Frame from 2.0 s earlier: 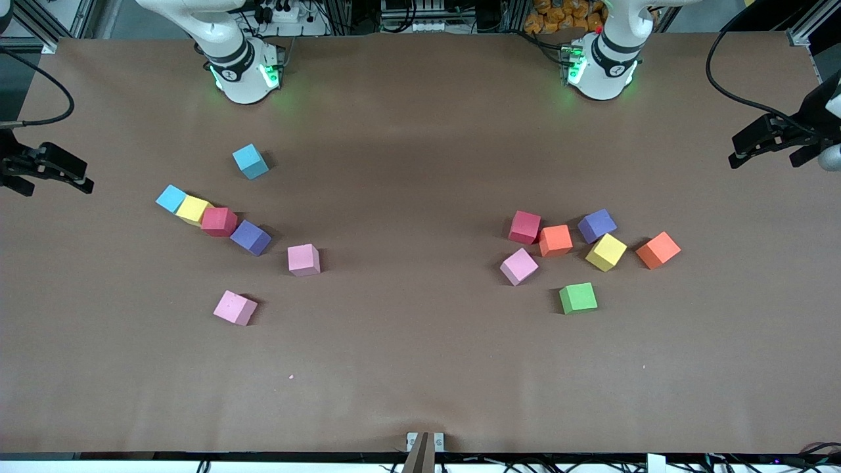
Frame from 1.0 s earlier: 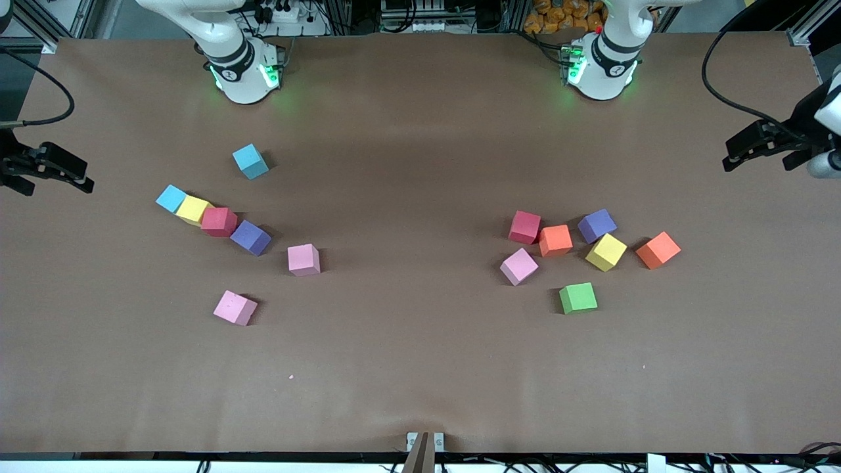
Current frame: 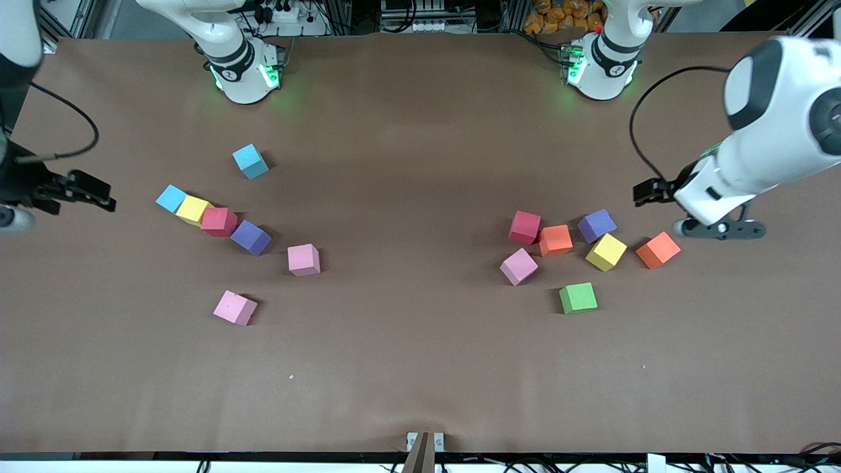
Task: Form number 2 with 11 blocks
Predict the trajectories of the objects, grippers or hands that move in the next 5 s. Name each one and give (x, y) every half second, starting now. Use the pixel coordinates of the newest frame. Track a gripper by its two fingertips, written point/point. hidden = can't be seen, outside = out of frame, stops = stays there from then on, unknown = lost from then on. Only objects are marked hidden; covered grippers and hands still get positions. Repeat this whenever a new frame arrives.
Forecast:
orange block: (556, 240) (556, 240) (556, 240) (556, 240) (556, 240) (556, 240) (556, 240) (556, 240) (556, 240) (559, 235) (564, 225)
robot's left gripper: (639, 203)/(684, 204) (610, 224)/(650, 221) (586, 242)/(624, 238) (573, 244)/(610, 239) (552, 250)/(587, 244) (549, 252)/(583, 245) (547, 252)/(581, 246) (545, 252)/(579, 246) (544, 251)/(577, 244) (550, 250)/(569, 247) (562, 247)/(582, 243)
robot's right gripper: (61, 209)/(112, 207) (111, 247)/(158, 243) (159, 289)/(201, 280) (185, 309)/(221, 291) (187, 317)/(218, 291) (203, 323)/(230, 294) (215, 322)/(239, 293) (219, 328)/(242, 299) (223, 327)/(244, 300) (227, 324)/(242, 305) (222, 324)/(237, 303)

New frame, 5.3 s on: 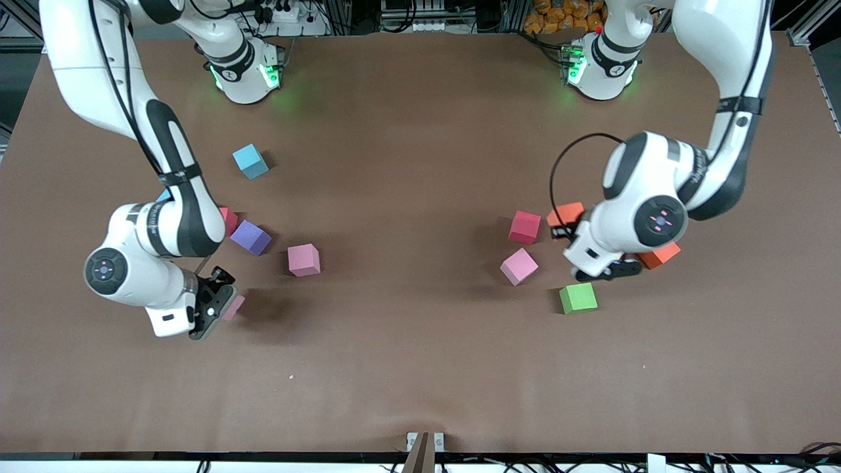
orange block: (566, 219) hidden hidden hidden (430, 161) (428, 158) (426, 154) (425, 147) hidden (424, 143) (424, 143)
pink block: (227, 305) (210, 289) (203, 272) (213, 261) (223, 260) (220, 258) (221, 255) hidden hidden hidden hidden
robot's left gripper: (559, 233)/(581, 230) (502, 203)/(523, 201) (453, 190)/(472, 187) (431, 177)/(449, 174) (417, 161)/(435, 159) (416, 158)/(434, 156) (413, 155)/(430, 154) (413, 150)/(430, 151) (411, 151)/(442, 152) (430, 180)/(465, 176) (499, 234)/(534, 221)
robot's right gripper: (216, 314)/(231, 293) (201, 302)/(216, 281) (190, 279)/(203, 258) (202, 268)/(214, 248) (216, 270)/(227, 249) (212, 269)/(223, 248) (209, 265)/(219, 243) (229, 263)/(237, 239) (235, 264)/(242, 241) (241, 262)/(246, 238) (271, 253)/(274, 229)

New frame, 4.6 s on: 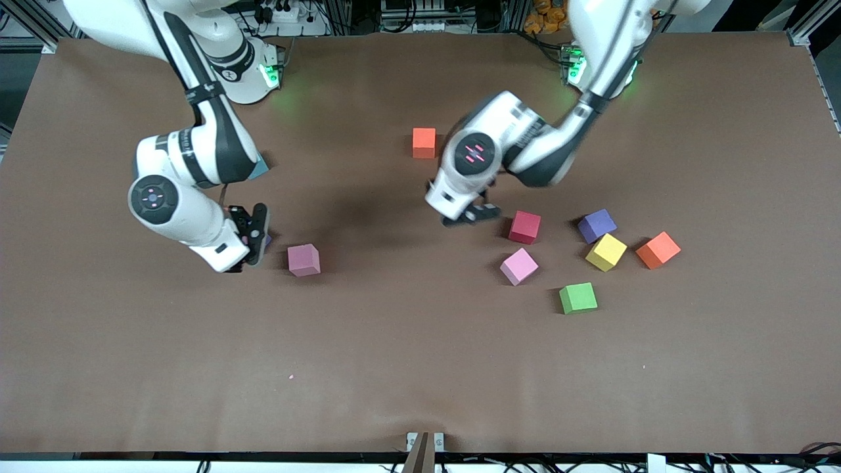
pink block: hidden hidden hidden hidden (381, 158) (386, 149) (392, 142) (395, 143) stops
robot's left gripper: (439, 192)/(475, 186) (519, 242)/(554, 228) (636, 269)/(666, 245) (679, 266)/(703, 238) (675, 263)/(697, 234) (663, 260)/(683, 232) (661, 260)/(680, 231) (661, 258)/(683, 232) (660, 259)/(682, 233) (656, 259)/(679, 233) (652, 256)/(677, 234)
robot's right gripper: (245, 260)/(250, 236) (277, 251)/(280, 226) (330, 226)/(333, 202) (370, 198)/(371, 176) (382, 166)/(383, 146) (386, 158)/(387, 138) (393, 150)/(394, 131) (396, 148)/(397, 130) (397, 152)/(399, 134) stops

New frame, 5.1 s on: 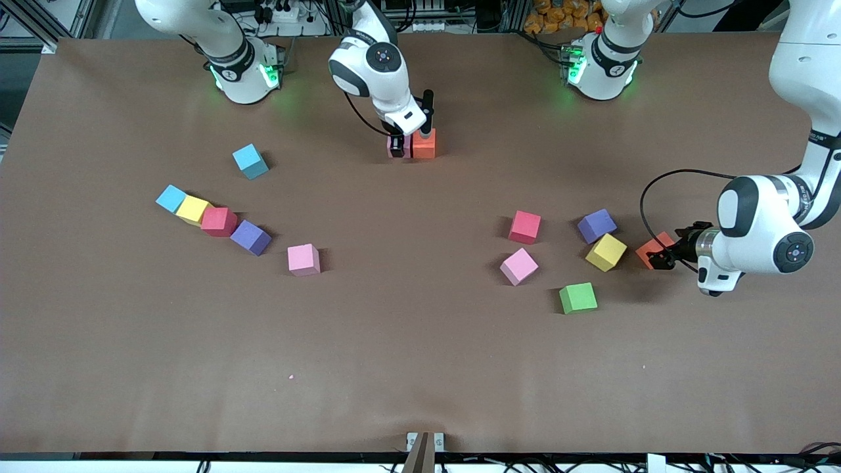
orange block: (657, 250) (661, 251) (664, 253) (670, 254) (638, 246) (590, 235) (532, 219) (503, 202) (480, 182) (464, 164) (458, 155)
robot's left gripper: (651, 256)/(677, 234) (652, 256)/(677, 237) (658, 257)/(676, 246) (666, 260)/(687, 251) (639, 253)/(658, 241) (586, 245)/(601, 226) (527, 231)/(538, 210) (501, 215)/(507, 193) (473, 190)/(473, 169) (466, 174)/(465, 155) (458, 164)/(458, 144)
robot's right gripper: (400, 155)/(401, 137) (403, 155)/(404, 138) (402, 158)/(404, 134) (403, 157)/(405, 130) (396, 143)/(399, 114) (328, 199)/(339, 168) (293, 238)/(300, 205) (290, 267)/(292, 233) (299, 277)/(300, 243) stops

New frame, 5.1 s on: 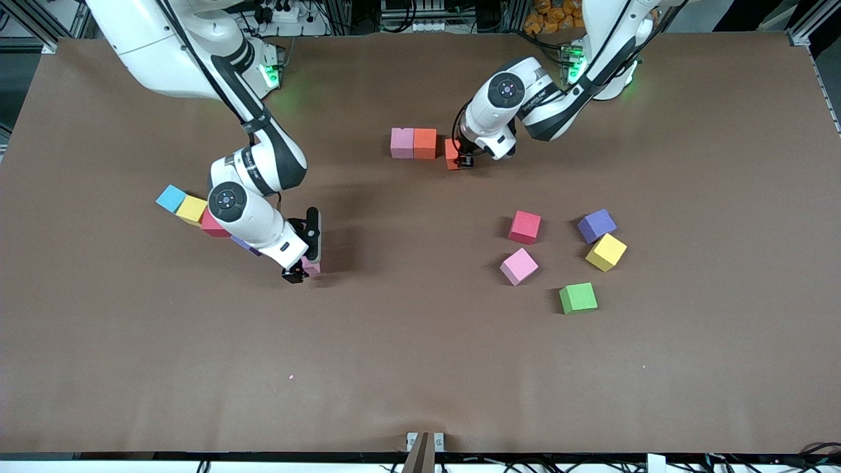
pink block: (304, 260) (304, 261) (298, 260) (291, 258) (284, 256) (275, 254) (271, 249) (271, 247) (271, 246) (272, 246) (310, 223)
robot's right gripper: (304, 276)/(305, 245) (305, 272)/(305, 252) (300, 275)/(301, 256) (289, 264)/(291, 245) (283, 264)/(286, 244) (272, 259)/(274, 239) (268, 255)/(270, 235) (267, 253)/(270, 233) (267, 253)/(270, 233) (267, 252)/(270, 232) (293, 238)/(300, 219)

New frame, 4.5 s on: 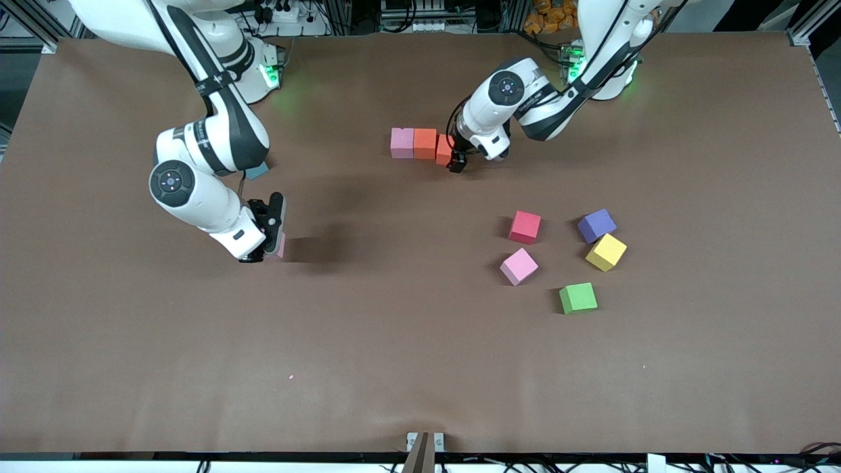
pink block: (272, 246) (310, 223) (348, 200) (388, 179) (422, 174) (433, 181) (438, 180) (443, 179) (447, 178) stops
robot's left gripper: (449, 167)/(451, 137) (455, 166)/(458, 134) (503, 206)/(512, 172) (533, 243)/(549, 212) (522, 268)/(544, 240) (521, 269)/(548, 247) (511, 264)/(538, 244) (511, 268)/(538, 248) (507, 272)/(534, 252) (512, 270)/(530, 257) (510, 271)/(527, 259)
robot's right gripper: (267, 252)/(271, 232) (293, 238)/(300, 219) (330, 215)/(343, 199) (375, 181)/(394, 173) (413, 172)/(433, 170) (423, 179)/(442, 180) (433, 180)/(451, 182) (437, 180)/(455, 182) (438, 177)/(456, 179) stops

